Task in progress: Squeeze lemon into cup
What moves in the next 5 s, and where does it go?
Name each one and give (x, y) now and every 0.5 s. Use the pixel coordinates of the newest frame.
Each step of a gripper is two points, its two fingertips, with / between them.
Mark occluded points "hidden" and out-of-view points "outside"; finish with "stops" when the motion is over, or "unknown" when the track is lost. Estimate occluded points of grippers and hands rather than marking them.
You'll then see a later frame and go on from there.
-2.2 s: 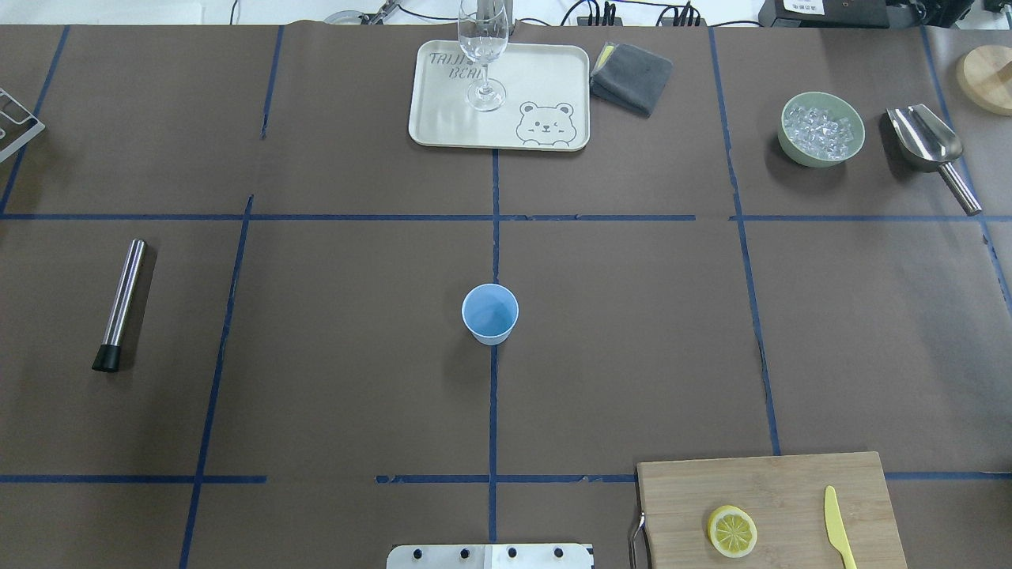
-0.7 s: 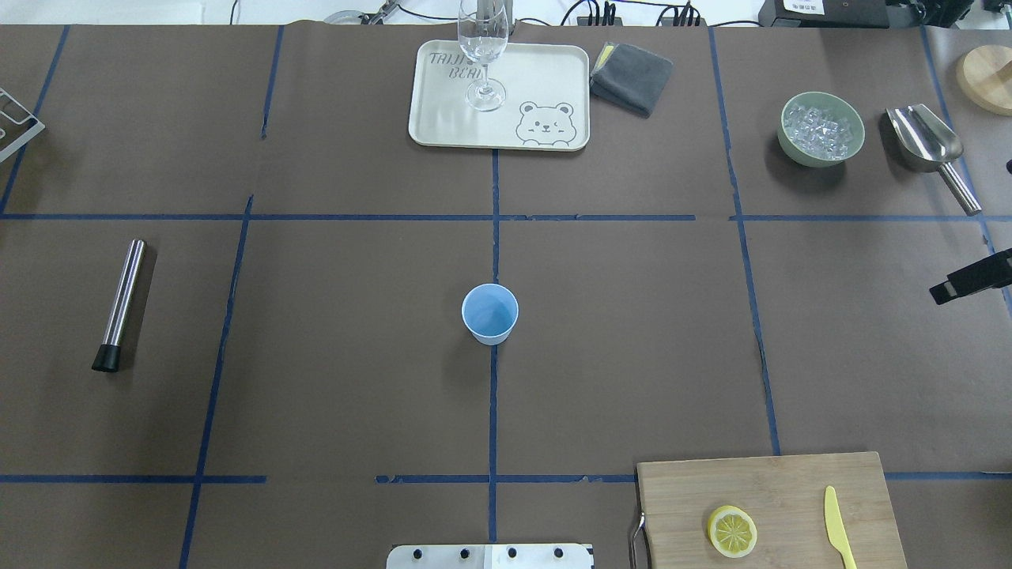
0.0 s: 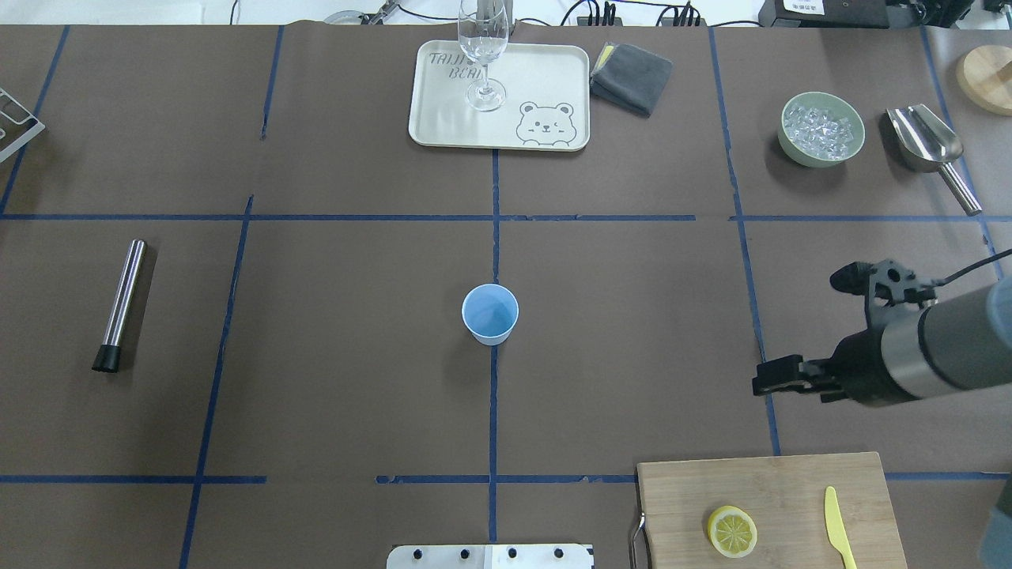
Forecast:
lemon slice: (732, 533) (732, 533) (732, 533) (732, 533) (732, 533) (732, 533) (732, 533) (732, 533) (726, 532) (719, 528) (698, 494)
robot's right gripper: (754, 390)/(816, 396) (698, 486)/(762, 492) (706, 527)/(771, 532) (709, 530)/(774, 535) (708, 533)/(771, 536) (707, 534)/(768, 537) (698, 534)/(758, 537) (694, 522)/(753, 526) (702, 516)/(745, 520) (717, 511)/(738, 513) (734, 494)/(757, 497)

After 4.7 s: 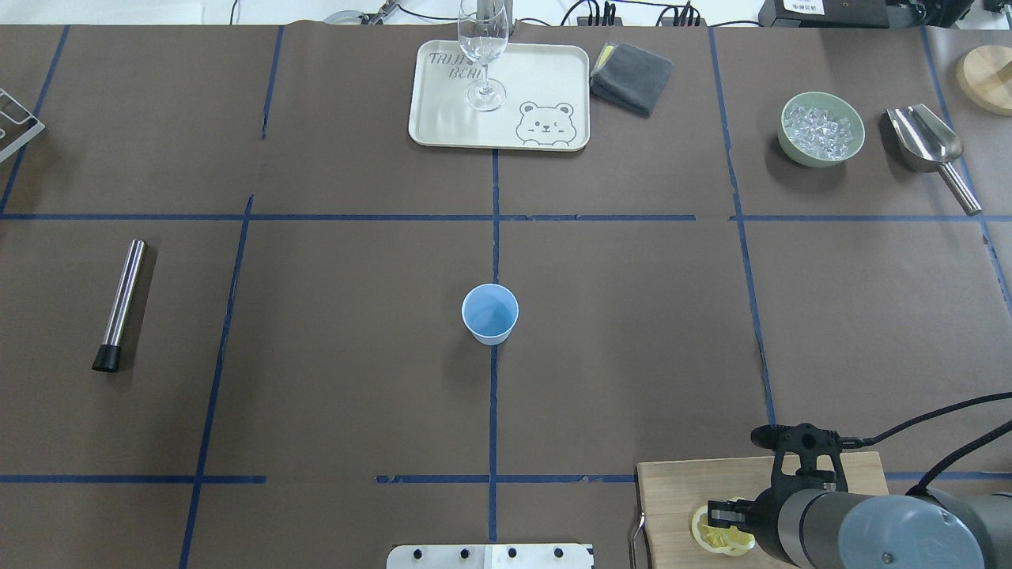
lemon slice: (716, 526) (689, 478) (656, 427) (554, 347) (494, 303) (492, 313) stops
robot's left gripper: outside outside outside outside outside outside outside (45, 245)/(96, 246) (104, 251)/(151, 252) (113, 257)/(152, 261) (115, 260)/(149, 264)
robot's right gripper: (722, 509)/(743, 511) (728, 476)/(752, 479) (636, 403)/(659, 409) (520, 311)/(544, 322) (487, 281)/(510, 292) (484, 294)/(513, 308) (474, 283)/(526, 309) (586, 243)/(645, 272) (648, 236)/(709, 260) stops

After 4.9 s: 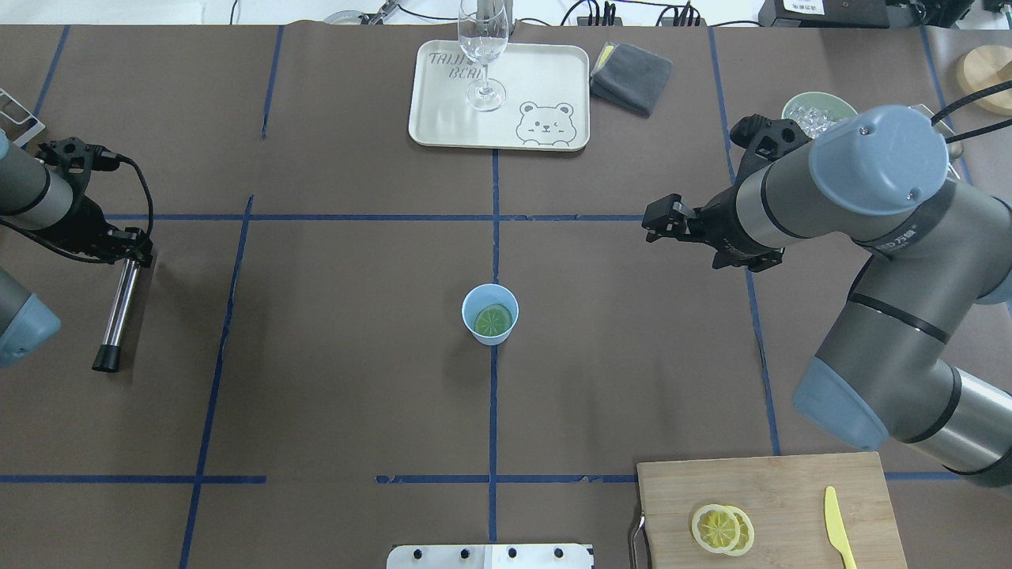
steel muddler with black tip: (120, 305) (121, 305) (121, 305) (199, 292) (345, 268) (484, 245) (519, 236) (513, 237) (511, 260) (510, 268) (508, 277)
robot's left gripper: (115, 260)/(149, 264) (121, 264)/(152, 268) (132, 270)/(151, 272) (163, 246)/(178, 250) (317, 224)/(331, 233) (504, 195)/(520, 208) (534, 196)/(553, 211) (521, 197)/(539, 211) (521, 220)/(539, 233) (515, 235)/(533, 248) (513, 245)/(530, 257)
robot's right gripper: (651, 237)/(711, 261) (651, 238)/(712, 261) (651, 237)/(711, 261) (651, 237)/(712, 261) (688, 227)/(749, 253) (760, 202)/(823, 224) (800, 181)/(863, 203) stops

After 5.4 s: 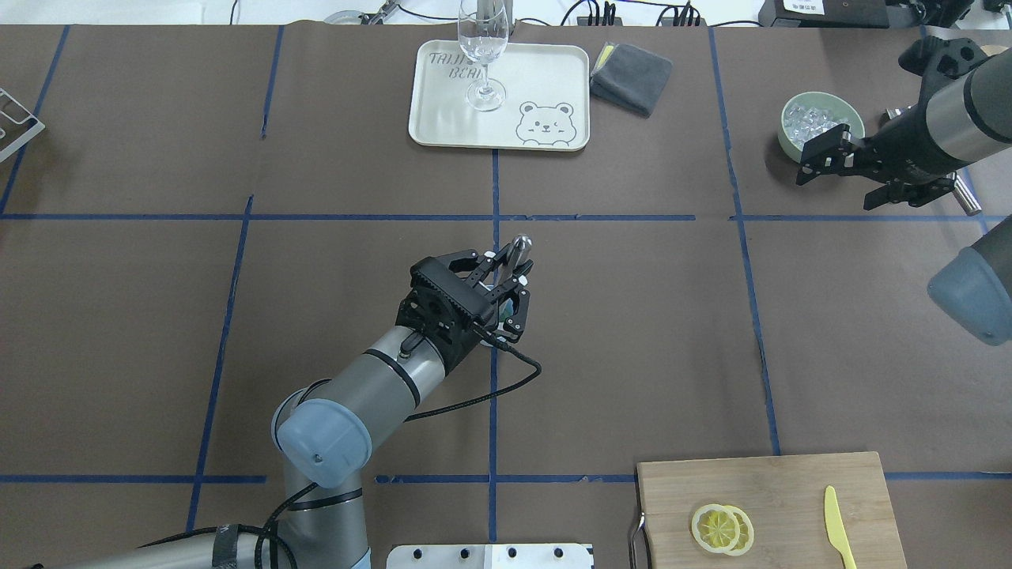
steel muddler with black tip: (508, 283) (520, 263) (527, 238) (439, 235) (329, 240) (216, 259) (140, 291) (115, 302) stops
robot's left gripper: (514, 250)/(530, 263) (533, 230)/(551, 246) (541, 195)/(561, 209) (475, 168)/(495, 180) (372, 166)/(389, 176) (218, 215)/(234, 220) (143, 252)/(161, 253) (121, 263)/(139, 265) (117, 267)/(135, 269) (116, 268)/(134, 270) (99, 255)/(144, 259)

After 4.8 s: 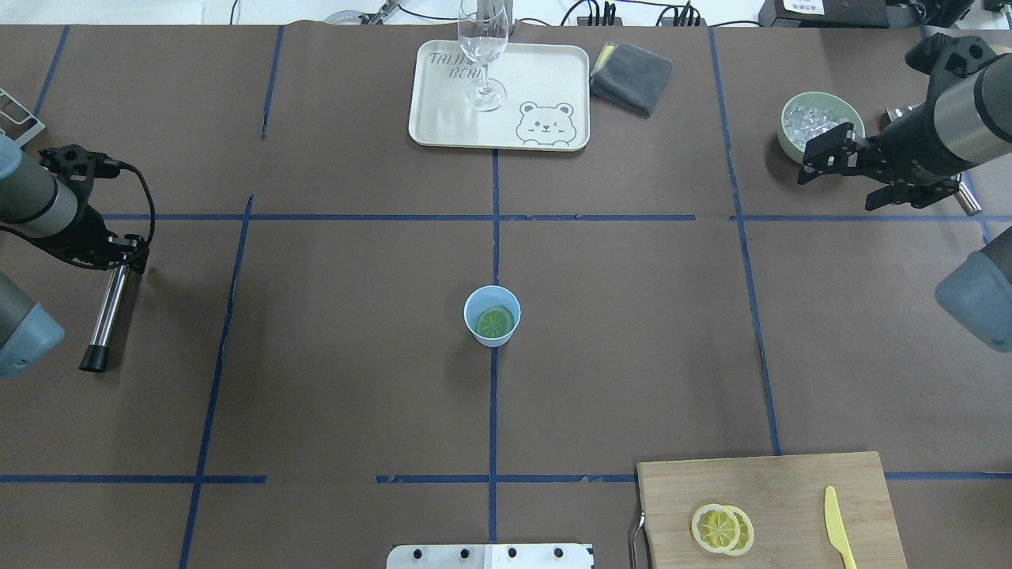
robot's left gripper: (108, 265)/(142, 269) (65, 216)/(124, 223) outside/(3, 190) outside outside outside outside outside outside outside outside
robot's right gripper: (801, 180)/(864, 203) (831, 192)/(895, 210) (941, 180)/(1004, 189) outside outside stops

